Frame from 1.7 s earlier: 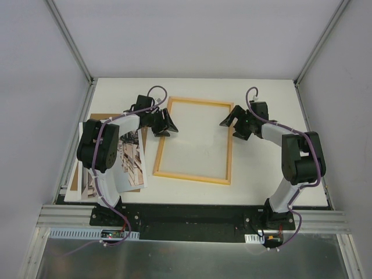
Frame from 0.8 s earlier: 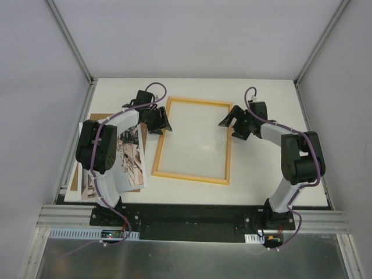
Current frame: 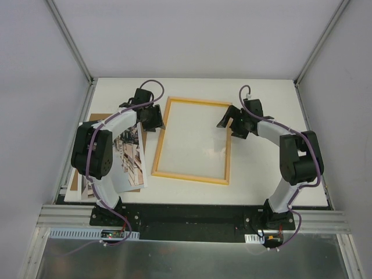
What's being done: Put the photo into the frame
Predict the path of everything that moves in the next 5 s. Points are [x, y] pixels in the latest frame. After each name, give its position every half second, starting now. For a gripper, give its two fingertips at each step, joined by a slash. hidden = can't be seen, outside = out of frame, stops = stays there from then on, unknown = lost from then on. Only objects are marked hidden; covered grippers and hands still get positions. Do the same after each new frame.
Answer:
wooden picture frame: [195, 139] [195, 139] [195, 139] [196, 139] [198, 139] [205, 140] [210, 142] stops
robot's left gripper: [156, 130]/[165, 128] [156, 136]/[163, 134] [152, 139]/[158, 137] [153, 138]/[158, 136] [155, 137]/[159, 136] [165, 139]/[169, 138] [171, 143]/[174, 142] [171, 147]/[175, 145] [138, 135]/[145, 129] [109, 159]/[115, 149] [113, 163]/[119, 154]
robot's right gripper: [218, 126]/[232, 134] [221, 132]/[236, 138] [221, 133]/[236, 139] [221, 134]/[236, 139] [222, 134]/[236, 139] [226, 134]/[241, 139] [231, 133]/[246, 139] [233, 128]/[248, 133] [196, 130]/[211, 132] [154, 146]/[168, 147] [142, 154]/[154, 156]

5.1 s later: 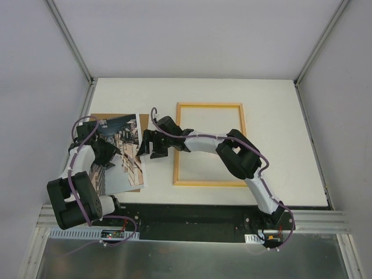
city photo with white back: [112, 155] [112, 155] [109, 155] [107, 155] [106, 154] [107, 154] [114, 152] [123, 147] [131, 144] [138, 142] [149, 137]
robot's left gripper: [114, 164]/[120, 154] [116, 165]/[121, 156] [116, 165]/[121, 156] [117, 165]/[122, 156] [118, 166]/[123, 156] [115, 160]/[122, 149] [120, 137]/[133, 127] [128, 122]/[143, 116] [132, 121]/[147, 116] [140, 116]/[156, 110] [143, 112]/[159, 106]
robot's right gripper: [138, 155]/[151, 157] [132, 158]/[144, 161] [129, 156]/[140, 160] [128, 156]/[137, 162] [129, 157]/[133, 160] [133, 158]/[133, 158] [140, 156]/[140, 156] [150, 154]/[150, 154] [155, 151]/[155, 151] [163, 148]/[163, 148] [169, 142]/[169, 142]

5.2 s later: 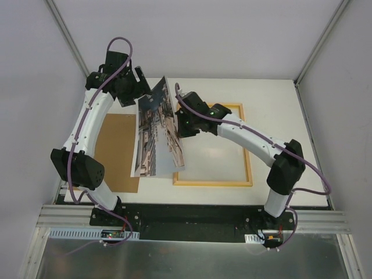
city photo with white back: [157, 131] [204, 119] [230, 113] [218, 125] [206, 137] [201, 141] [201, 141] [201, 141] [201, 141] [202, 140] [203, 139]
robot's left gripper: [136, 102]/[152, 94] [141, 107]/[156, 98] [146, 114]/[161, 105] [145, 121]/[159, 111] [144, 127]/[157, 117] [146, 140]/[158, 129] [158, 143]/[169, 133] [165, 140]/[173, 132] [169, 139]/[175, 132] [172, 137]/[174, 135] [175, 127]/[175, 127]
robot's right gripper: [179, 136]/[179, 136] [220, 123]/[220, 123] [230, 113]/[230, 113] [194, 132]/[194, 132] [180, 141]/[182, 141] [172, 135]/[188, 133] [206, 136]/[222, 136] [224, 133]/[238, 136] [235, 129]/[248, 136] [239, 126]/[251, 134] [238, 124]/[249, 134]

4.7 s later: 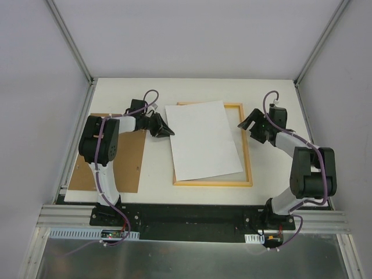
robot's right gripper: [239, 126]/[251, 135] [237, 124]/[248, 133] [235, 121]/[245, 131] [227, 119]/[238, 127] [226, 116]/[237, 125] stops

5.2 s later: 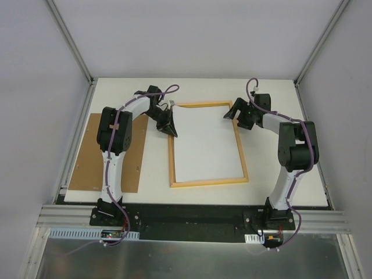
wooden picture frame: [205, 144] [205, 144] [205, 144] [205, 144] [206, 143] [213, 143] [219, 143] stops
city photo with white back: [206, 142] [206, 142] [205, 143] [205, 143] [207, 143] [213, 142] [220, 142] stops
robot's left gripper: [178, 136]/[178, 135] [176, 136]/[179, 134] [169, 128]/[177, 125] [155, 134]/[158, 133] [163, 140]/[164, 139] [175, 137]/[177, 137] [173, 135]/[180, 133] [142, 134]/[148, 133] [140, 131]/[146, 130] [142, 132]/[147, 131] [144, 131]/[146, 131]
robot's right gripper: [225, 117]/[237, 124] [225, 117]/[237, 124] [225, 117]/[237, 124] [232, 123]/[247, 130] [236, 126]/[252, 132] [238, 129]/[254, 135] [229, 133]/[246, 137] [215, 139]/[232, 141] [210, 140]/[227, 142] [208, 140]/[226, 141] [207, 140]/[224, 141]

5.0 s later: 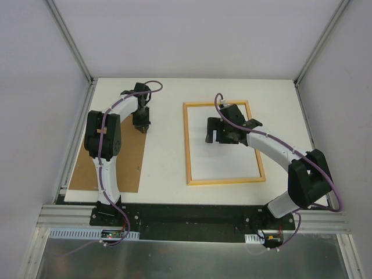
robot's left gripper: [144, 131]/[146, 131] [146, 131]/[147, 131] [152, 132]/[152, 132] [146, 129]/[152, 129] [147, 129]/[152, 129] [148, 129]/[152, 130] [148, 130]/[151, 130] [147, 131]/[152, 131] [147, 133]/[151, 133] stops
robot's right gripper: [207, 140]/[224, 141] [202, 141]/[219, 141] [169, 143]/[183, 144] [157, 147]/[171, 148] [160, 146]/[174, 146] stops

